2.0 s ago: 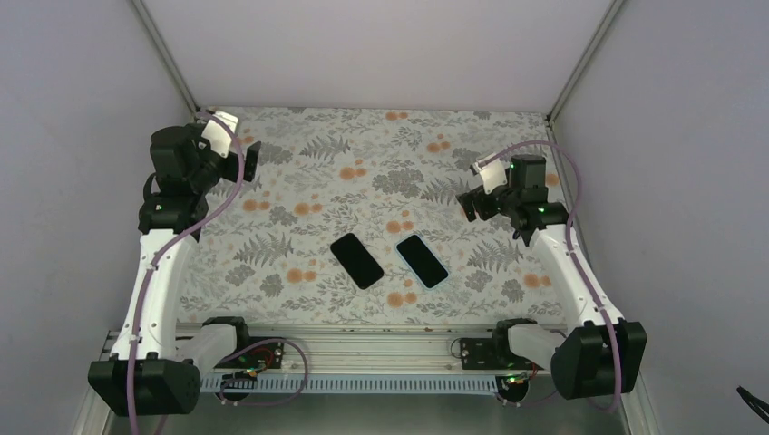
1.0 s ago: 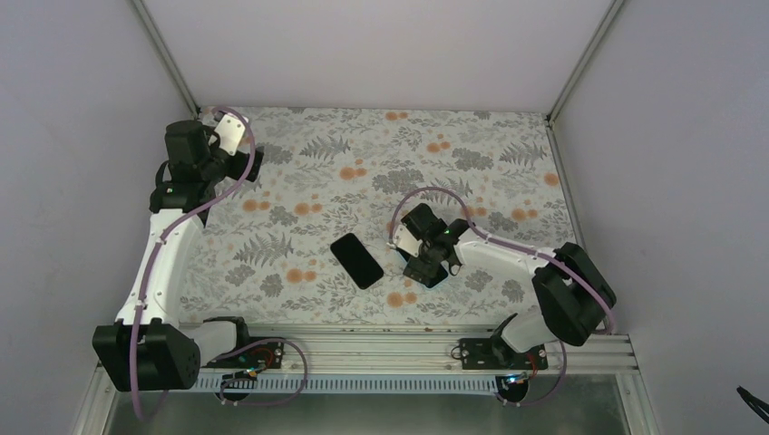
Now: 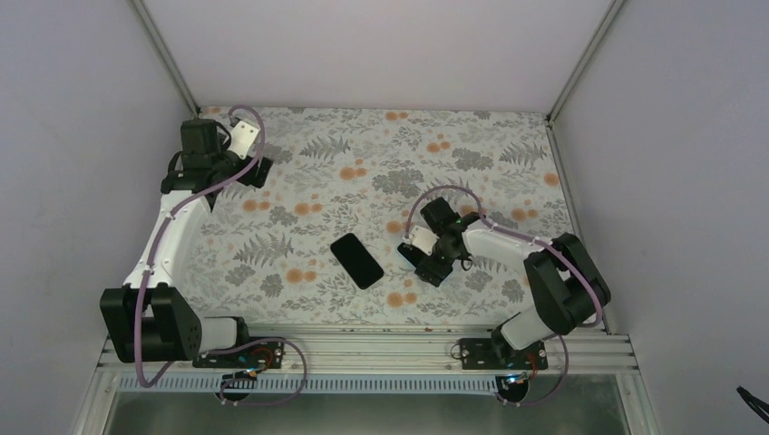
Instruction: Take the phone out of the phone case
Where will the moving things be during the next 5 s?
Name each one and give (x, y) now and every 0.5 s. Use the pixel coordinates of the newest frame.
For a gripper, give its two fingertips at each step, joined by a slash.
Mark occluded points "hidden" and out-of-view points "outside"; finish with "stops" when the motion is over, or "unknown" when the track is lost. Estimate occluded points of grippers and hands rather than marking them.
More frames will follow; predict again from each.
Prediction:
black phone with teal edge: (424, 261) (427, 254) (404, 221) (376, 208) (367, 203) (364, 205) (361, 207) (360, 208) (362, 209) stops
light blue phone case: (424, 262) (427, 254) (404, 221) (376, 208) (367, 203) (364, 205) (361, 207) (360, 208) (362, 209) stops
robot's left gripper: (236, 142)/(271, 161) (279, 144)/(305, 165) (334, 184)/(349, 190) (347, 190)/(359, 190) (356, 189)/(359, 189) (350, 190)/(351, 191) (352, 191)/(352, 194) (351, 199)/(351, 202) (352, 200)/(352, 203) stops
robot's right gripper: (424, 278)/(441, 249) (427, 267)/(441, 245) (407, 228)/(422, 202) (379, 218)/(391, 191) (370, 213)/(382, 186) (395, 209)/(412, 174) (396, 231)/(406, 197) (394, 226)/(402, 193) (396, 224)/(402, 193) (400, 232)/(403, 202) (400, 228)/(404, 199)

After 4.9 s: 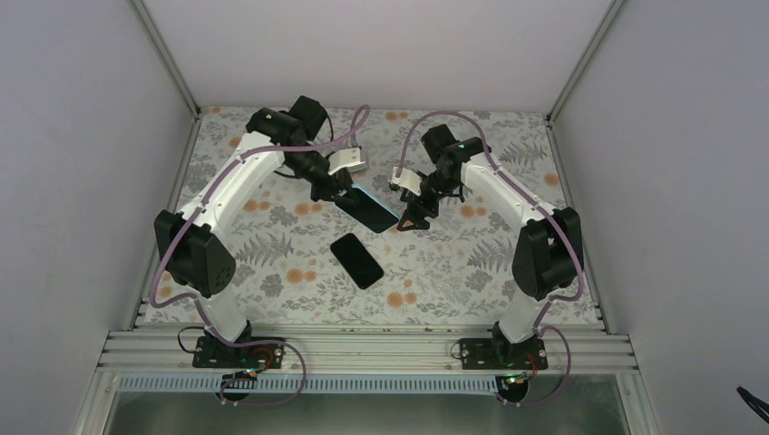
black phone with teal edge: (367, 208) (365, 199) (372, 215) (366, 207) (366, 204) (367, 202) (365, 201) (364, 200) (363, 194) (355, 193) (354, 188)
light blue phone case: (367, 208) (365, 199) (372, 214) (366, 207) (366, 204) (367, 202) (365, 201) (364, 200) (363, 193) (355, 193) (354, 188)
robot's left gripper: (358, 199)/(358, 202) (359, 193)/(360, 196) (360, 205)/(360, 208) (354, 197)/(354, 200) (356, 193)/(356, 196) (357, 192)/(357, 194) (356, 192)/(356, 194) (357, 191)/(357, 194) (355, 186)/(355, 190) (350, 181)/(349, 184) (351, 176)/(351, 179)
robot's right gripper: (400, 228)/(404, 200) (400, 217)/(404, 191) (413, 179)/(424, 153) (413, 206)/(420, 177) (406, 212)/(412, 184) (403, 213)/(408, 187) (401, 212)/(408, 186) (398, 208)/(406, 184) (388, 202)/(394, 176) (371, 204)/(372, 176) (362, 191)/(363, 178)

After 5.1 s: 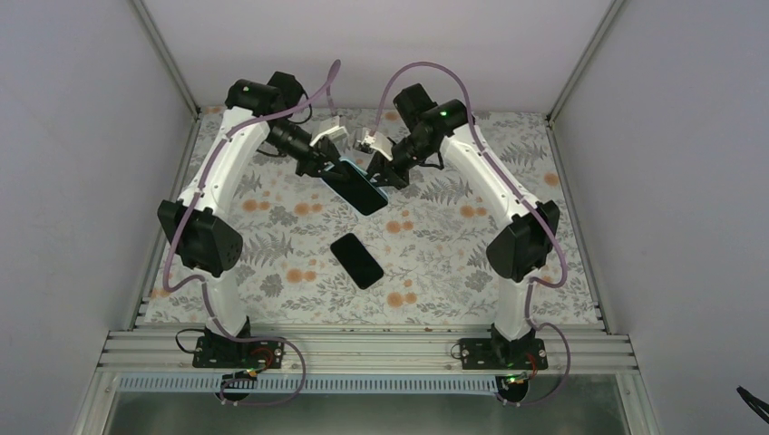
black phone with teal edge: (354, 186) (354, 176) (381, 118) (386, 101) (385, 94) (384, 93) (381, 86) (378, 77) (376, 73) (383, 83) (386, 96)
light blue phone case: (354, 186) (354, 176) (382, 118) (387, 101) (387, 94) (385, 93) (383, 86) (379, 77) (378, 73) (394, 82) (406, 92)
robot's left gripper: (350, 173)/(350, 176) (347, 153)/(349, 179) (317, 127)/(342, 162) (346, 109)/(377, 137) (361, 115)/(390, 140) (365, 106)/(395, 129) (358, 101)/(388, 118) (352, 97)/(370, 107) (360, 100)/(369, 104) (370, 105)/(374, 107) (369, 116)/(372, 118)
robot's right gripper: (361, 187)/(361, 185) (365, 177)/(365, 175) (391, 126)/(393, 125) (393, 107)/(395, 107) (392, 100)/(395, 100) (391, 101)/(393, 100) (387, 95)/(390, 94) (381, 98)/(383, 97) (380, 97)/(382, 97) (387, 101)/(389, 101) (408, 109)/(411, 109)

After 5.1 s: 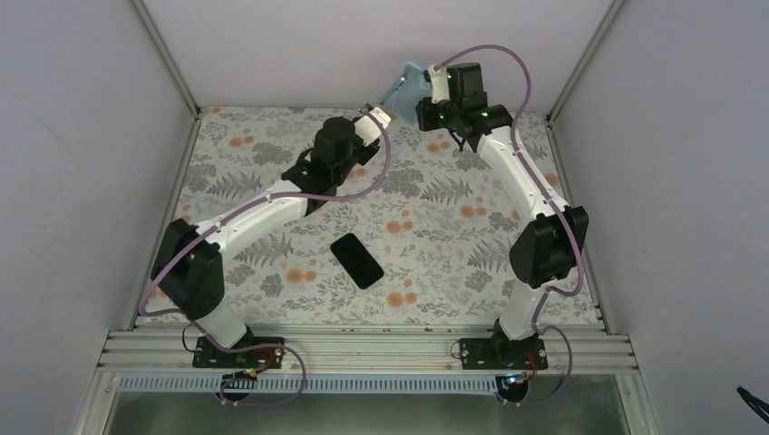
black phone with teal edge: (387, 97) (361, 135) (319, 188) (315, 205) stops
light blue phone case: (407, 94) (413, 129) (417, 192) (419, 203) stops
black phone in dark case: (357, 261) (357, 261) (357, 261) (357, 261) (357, 261) (357, 261) (357, 261) (361, 258) (367, 254) (367, 254) (365, 243)
robot's left gripper: (367, 117)/(370, 119) (341, 149)/(343, 151) (296, 205)/(297, 207) (297, 212)/(298, 214) (309, 221)/(313, 246) (309, 144)/(328, 184) (234, 125)/(269, 154) (224, 130)/(259, 155) (243, 147)/(271, 170) (253, 161)/(278, 183) (272, 180)/(291, 195)
robot's right gripper: (416, 109)/(419, 109) (426, 139)/(427, 138) (429, 207)/(431, 206) (431, 212)/(450, 205) (435, 208)/(461, 193) (384, 240)/(405, 212) (334, 274)/(347, 240) (355, 266)/(366, 231) (370, 264)/(381, 231) (377, 270)/(380, 242) (377, 256)/(382, 230)

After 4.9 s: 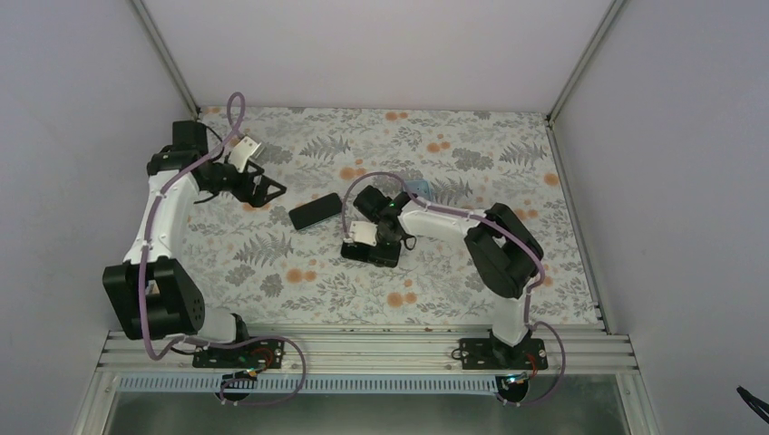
black phone in dark case: (370, 254) (346, 208) (330, 204) (330, 205) (328, 209) (334, 214) (339, 213) (346, 215) (361, 233) (360, 239) (358, 221)
robot's left gripper: (263, 171)/(285, 190) (299, 186)/(314, 193) (321, 189)/(325, 190) (323, 192)/(324, 192) (323, 201)/(324, 204) (332, 210)/(332, 213) (341, 211)/(342, 215) (347, 210)/(347, 214) (362, 238)/(361, 242) (357, 229)/(356, 233) (356, 214)/(355, 217)
robot's right gripper: (378, 263)/(383, 238) (350, 217)/(358, 189) (335, 212)/(344, 184) (335, 219)/(346, 182) (365, 230)/(371, 196) (368, 231)/(371, 202) (375, 228)/(378, 203) (381, 226)/(382, 202) (392, 191)/(399, 166) (405, 215)/(411, 188) (396, 237)/(398, 208)

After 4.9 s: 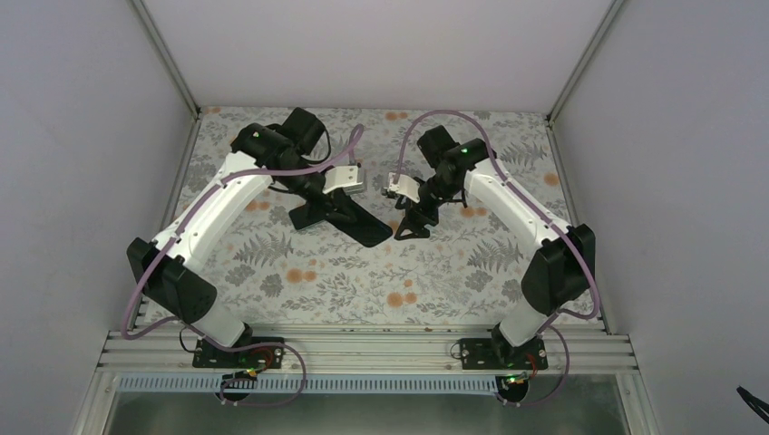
black phone in dark case: (358, 221) (359, 219) (359, 219) (357, 217) (357, 214) (356, 209) (356, 199) (346, 181) (343, 181) (340, 181) (368, 150)
robot's left gripper: (355, 215)/(355, 218) (356, 212)/(356, 215) (356, 212)/(356, 215) (354, 210)/(354, 214) (354, 210)/(353, 213) (355, 206)/(355, 209) (357, 192)/(357, 196) (345, 172)/(345, 175) (342, 172)/(343, 174) (345, 165)/(346, 173) (315, 117)/(332, 162)
robot's right gripper: (397, 238)/(399, 208) (395, 236)/(396, 208) (394, 235)/(395, 207) (392, 232)/(393, 206) (392, 229)/(394, 204) (389, 216)/(395, 190) (381, 210)/(385, 182) (361, 186)/(367, 156) (354, 184)/(356, 166) (355, 186)/(355, 184) (384, 158)/(385, 156)

